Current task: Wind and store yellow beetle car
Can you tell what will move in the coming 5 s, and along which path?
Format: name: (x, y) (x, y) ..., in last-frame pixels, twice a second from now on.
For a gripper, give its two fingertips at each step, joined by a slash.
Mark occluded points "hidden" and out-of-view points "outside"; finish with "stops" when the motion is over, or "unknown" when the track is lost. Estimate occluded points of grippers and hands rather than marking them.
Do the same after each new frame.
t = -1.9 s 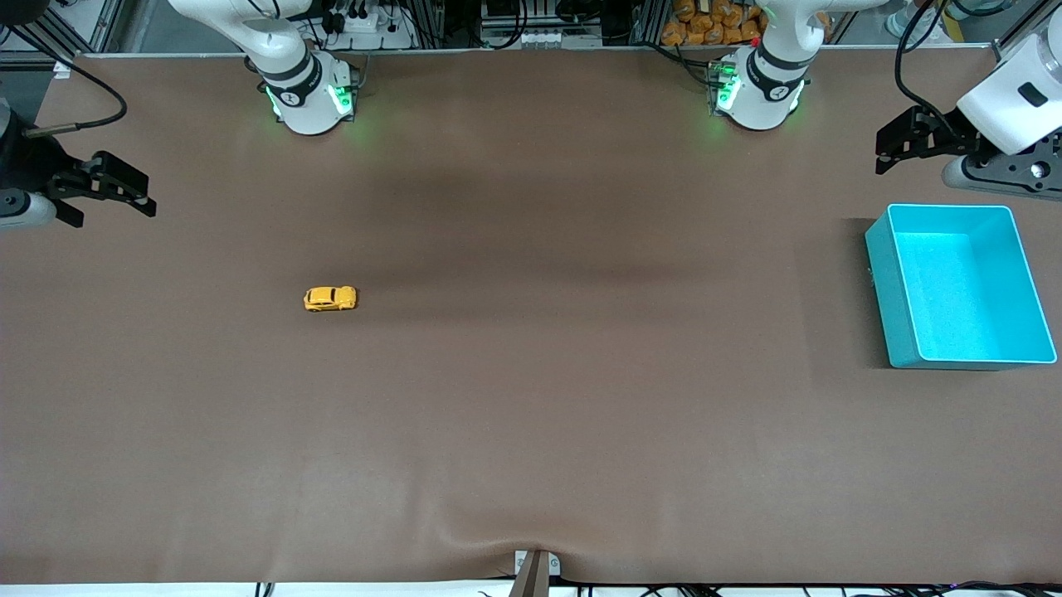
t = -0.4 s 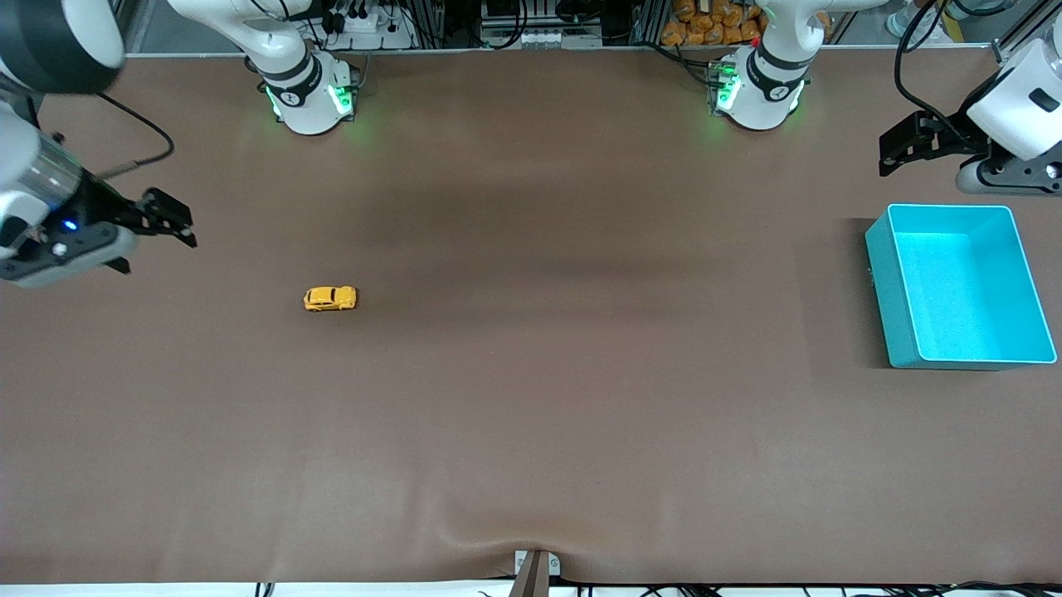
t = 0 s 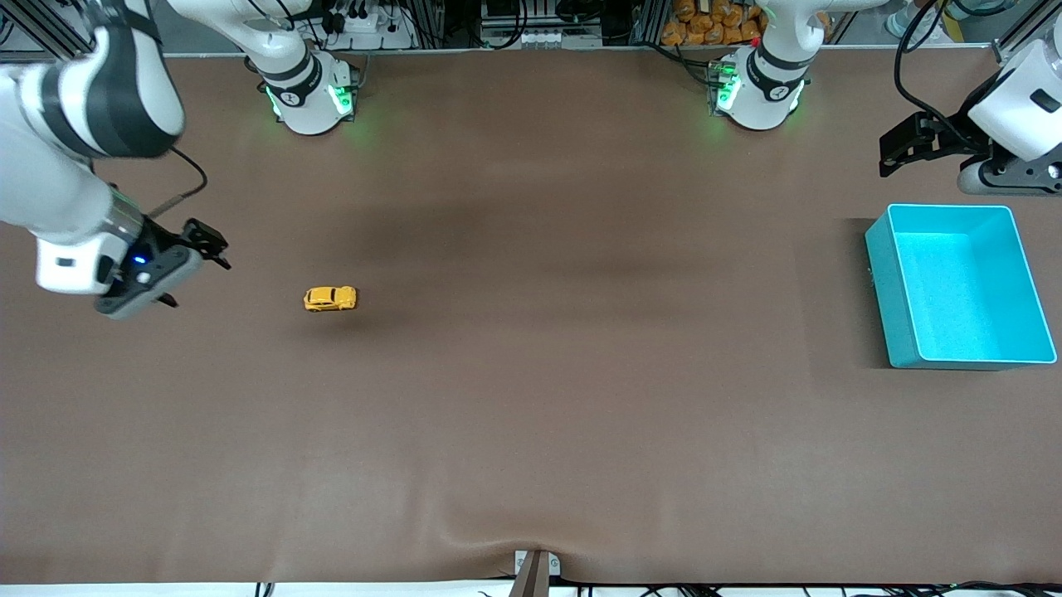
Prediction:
yellow beetle toy car: (330, 298) (330, 298) (330, 298) (330, 298) (330, 298) (330, 299) (330, 300) (325, 301) (302, 305) (278, 309) (255, 311)
robot's left gripper: (882, 174)/(954, 177) (883, 172)/(955, 179) (894, 170)/(967, 175) (901, 170)/(976, 173) (901, 171)/(976, 173) (902, 171)/(977, 173) (902, 171)/(977, 174) (908, 176)/(984, 178) stops
robot's right gripper: (178, 302)/(226, 267) (254, 323)/(278, 279) (306, 322)/(316, 280) (316, 321)/(322, 283) (322, 315)/(326, 284) (324, 310)/(325, 290) (324, 308)/(326, 292) (320, 309)/(322, 293) (296, 313)/(297, 297) (275, 316)/(277, 299) (244, 318)/(248, 302)

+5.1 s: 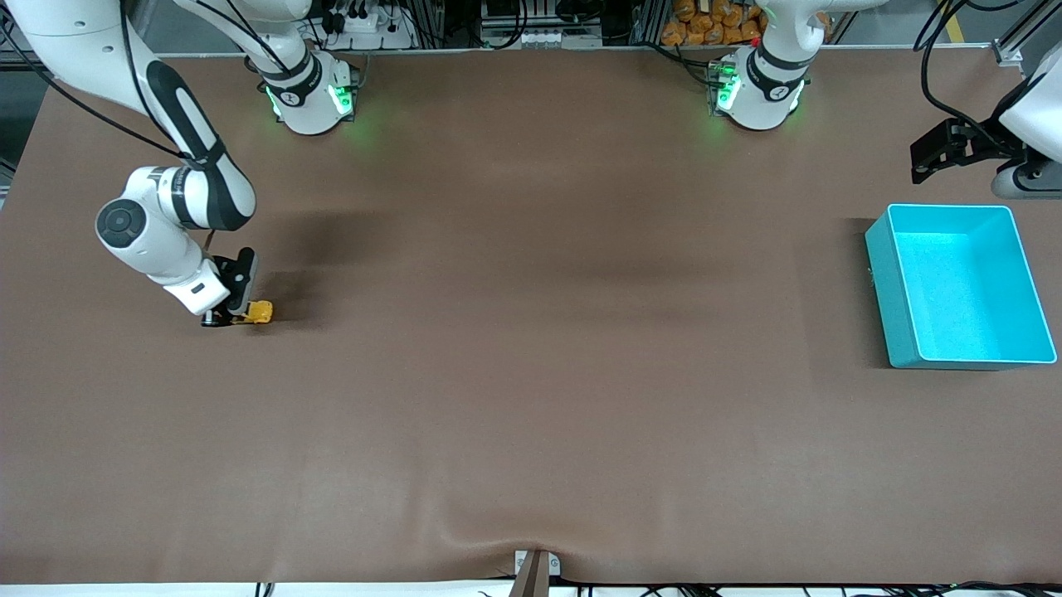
yellow beetle toy car: (247, 312) (244, 312) (240, 313) (236, 313) (233, 313) (224, 315) (215, 316) (212, 317) (256, 315) (424, 305) (707, 268)
robot's right gripper: (237, 318)/(241, 302) (234, 318)/(238, 302) (234, 318)/(238, 302) (233, 319)/(237, 303) (226, 320)/(230, 304) (204, 324)/(208, 307) (204, 324)/(208, 307) (203, 324)/(207, 307) (201, 340)/(209, 304) (165, 352)/(176, 309) (147, 354)/(162, 309)

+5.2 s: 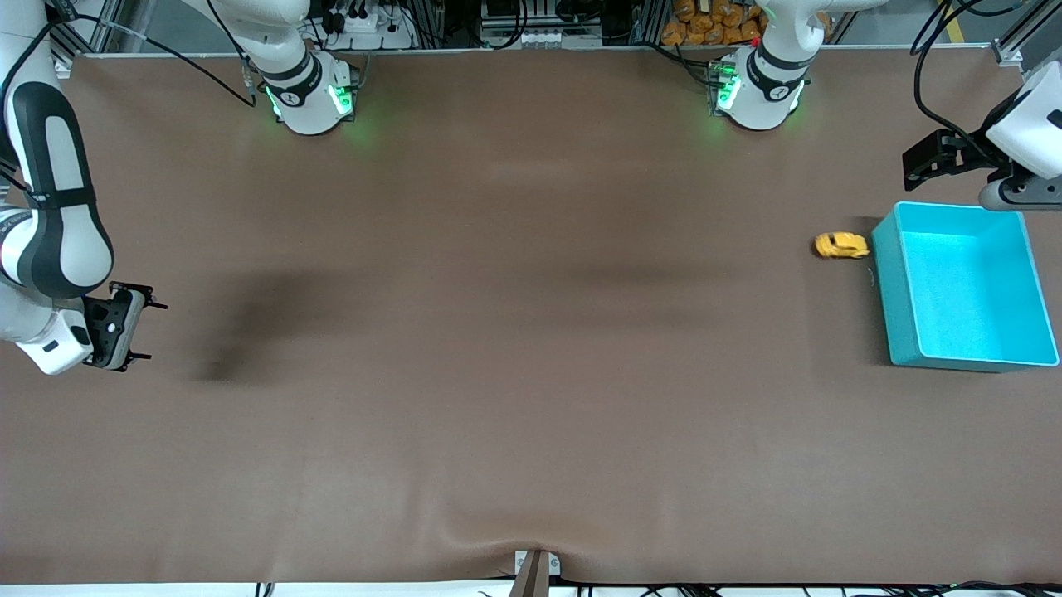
robot's left gripper: (906, 188)/(981, 189) (896, 194)/(968, 193) (878, 237)/(935, 218) (852, 258)/(896, 228) (847, 265)/(879, 231) (841, 266)/(864, 230) (846, 265)/(863, 227) (846, 266)/(858, 228) (835, 267)/(845, 229) (827, 264)/(837, 227) (826, 262)/(835, 225)
robot's right gripper: (146, 354)/(162, 308) (140, 356)/(157, 310) (118, 362)/(145, 316) (132, 373)/(167, 328) (147, 377)/(187, 331) (134, 337)/(186, 291) (122, 303)/(181, 264) (110, 250)/(174, 227) (99, 225)/(163, 214) (92, 219)/(155, 210) (93, 219)/(156, 210)

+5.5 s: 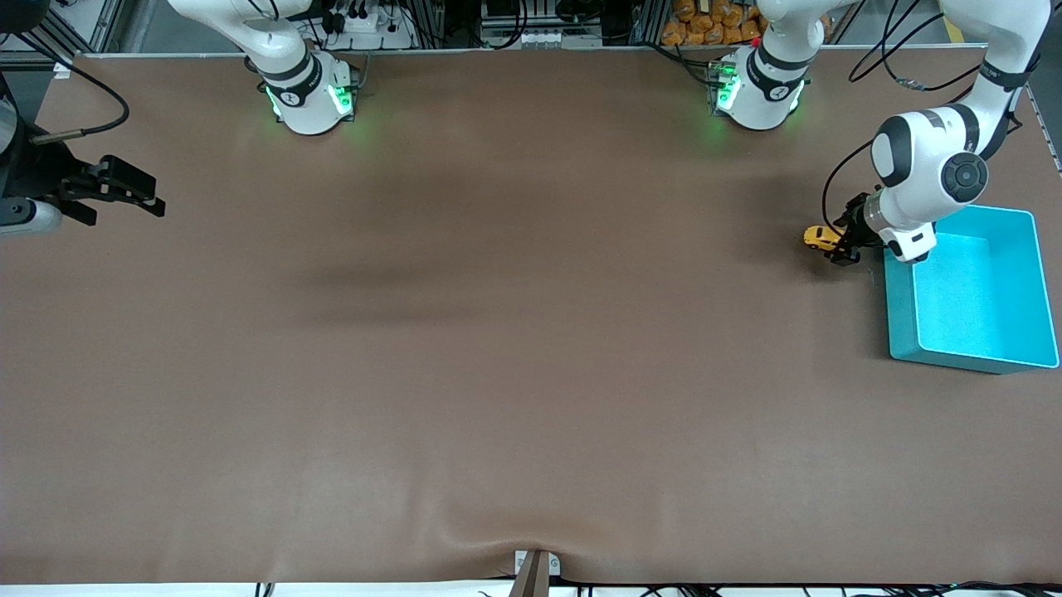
yellow beetle toy car: (830, 240) (856, 245) (882, 249) (909, 254) (939, 265) (969, 275) (972, 286) (964, 288) (954, 287) (945, 285) (944, 285)
robot's left gripper: (826, 257)/(834, 227) (830, 251)/(835, 234) (843, 256)/(849, 238) (906, 264)/(919, 247) (968, 260)/(989, 250) (955, 277)/(978, 273) (959, 284)/(982, 282) (951, 288)/(974, 286) (941, 288)/(965, 287) (940, 294)/(989, 290) (972, 297)/(1030, 293)

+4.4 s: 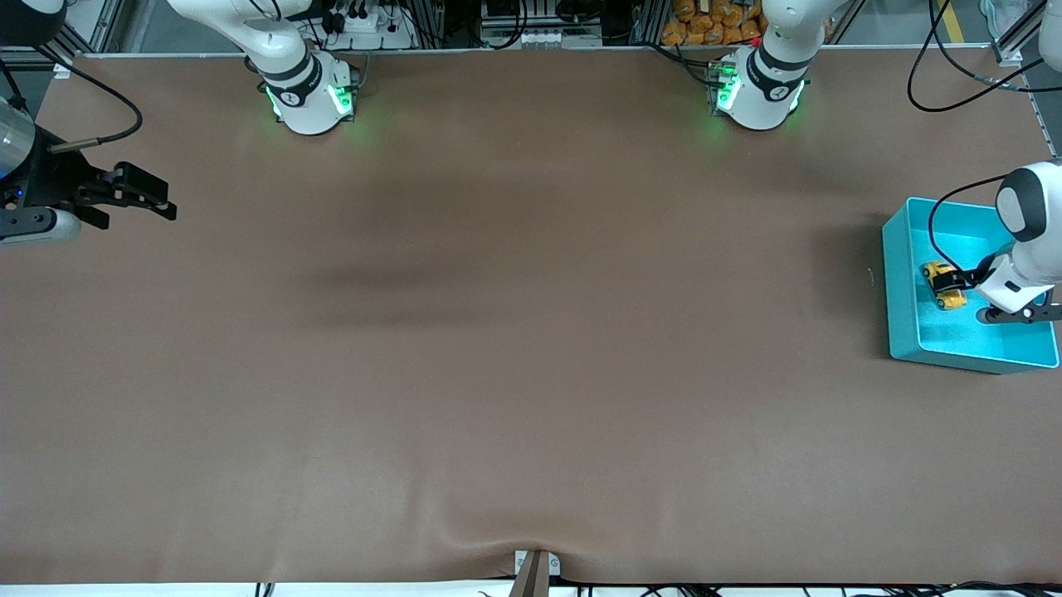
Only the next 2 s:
robot's left gripper: (936, 291)/(982, 289) (961, 299)/(1017, 295) (1016, 277)/outside (1008, 246)/outside (934, 216)/(1009, 223)

